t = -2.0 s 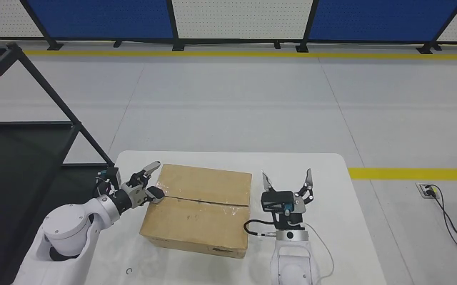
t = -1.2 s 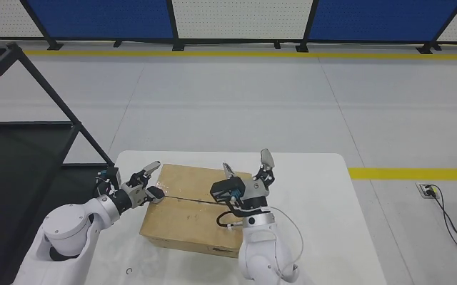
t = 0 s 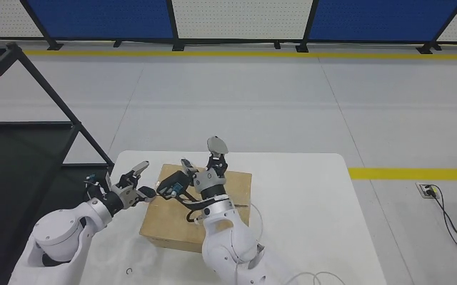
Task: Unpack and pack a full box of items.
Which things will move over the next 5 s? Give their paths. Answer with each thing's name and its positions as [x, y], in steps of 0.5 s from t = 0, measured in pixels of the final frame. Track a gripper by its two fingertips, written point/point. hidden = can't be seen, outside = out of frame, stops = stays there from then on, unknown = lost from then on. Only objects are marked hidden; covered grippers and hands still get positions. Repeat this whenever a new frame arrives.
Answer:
robot's left gripper: [152, 192]/[146, 160] [148, 192]/[141, 159] [138, 191]/[126, 158] [132, 192]/[118, 160] [118, 203]/[97, 174] [118, 202]/[97, 173] [118, 201]/[97, 173] [118, 201]/[97, 173] [118, 201]/[97, 173] [118, 202]/[97, 173] [121, 193]/[95, 166]
robot's right gripper: [183, 160]/[220, 136] [174, 165]/[206, 138] [166, 169]/[194, 140] [161, 168]/[188, 139] [152, 173]/[204, 156] [153, 173]/[205, 157] [153, 173]/[205, 157] [153, 173]/[205, 157] [153, 173]/[205, 157] [153, 173]/[205, 157] [185, 156]/[235, 138]

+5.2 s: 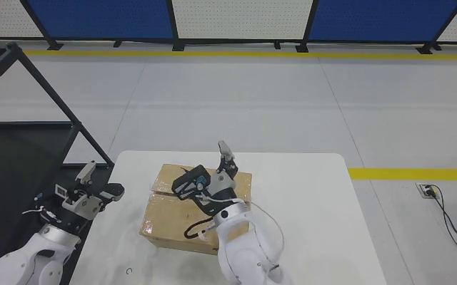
robot's left gripper: [120, 187]/[90, 161] [123, 190]/[98, 165] [134, 179]/[99, 160] [130, 186]/[100, 166] [137, 205]/[129, 185] [145, 211]/[136, 190] [132, 191]/[112, 172] [142, 185]/[115, 167] [166, 190]/[156, 169] [169, 193]/[165, 171] [167, 194]/[163, 172]
robot's right gripper: [181, 170]/[228, 141] [178, 182]/[219, 144] [187, 178]/[223, 162] [183, 181]/[216, 172] [182, 173]/[206, 178] [183, 183]/[207, 194] [187, 186]/[200, 195] [199, 197]/[200, 197] [203, 199]/[203, 199] [204, 198]/[204, 198] [191, 195]/[191, 195]

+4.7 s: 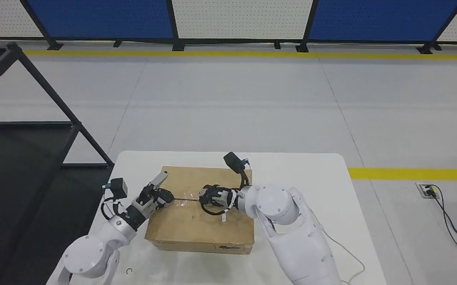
robot's left gripper: [168, 194]/[165, 172] [166, 193]/[162, 171] [171, 192]/[166, 169] [174, 192]/[170, 169] [170, 185]/[164, 163] [129, 179]/[109, 156] [129, 184]/[112, 160] [119, 187]/[100, 163] [109, 192]/[86, 170] [108, 193]/[84, 171] [117, 184]/[98, 161]
robot's right gripper: [200, 193]/[201, 193] [192, 195]/[192, 195] [210, 197]/[210, 197] [244, 198]/[244, 198] [253, 192]/[253, 192] [209, 184]/[209, 184] [191, 193]/[191, 193] [177, 197]/[177, 197] [157, 194]/[157, 195] [159, 193]/[159, 193] [171, 190]/[172, 191]

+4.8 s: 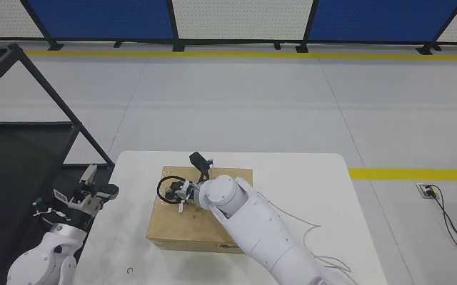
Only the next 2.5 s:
robot's left gripper: [113, 187]/[92, 164] [122, 182]/[105, 159] [126, 183]/[110, 159] [133, 182]/[119, 159] [133, 179]/[118, 157] [123, 172]/[103, 151]
robot's right gripper: [170, 191]/[170, 191] [176, 190]/[176, 190] [202, 198]/[202, 198] [232, 199]/[233, 200] [268, 196]/[268, 196] [297, 177]/[297, 200]

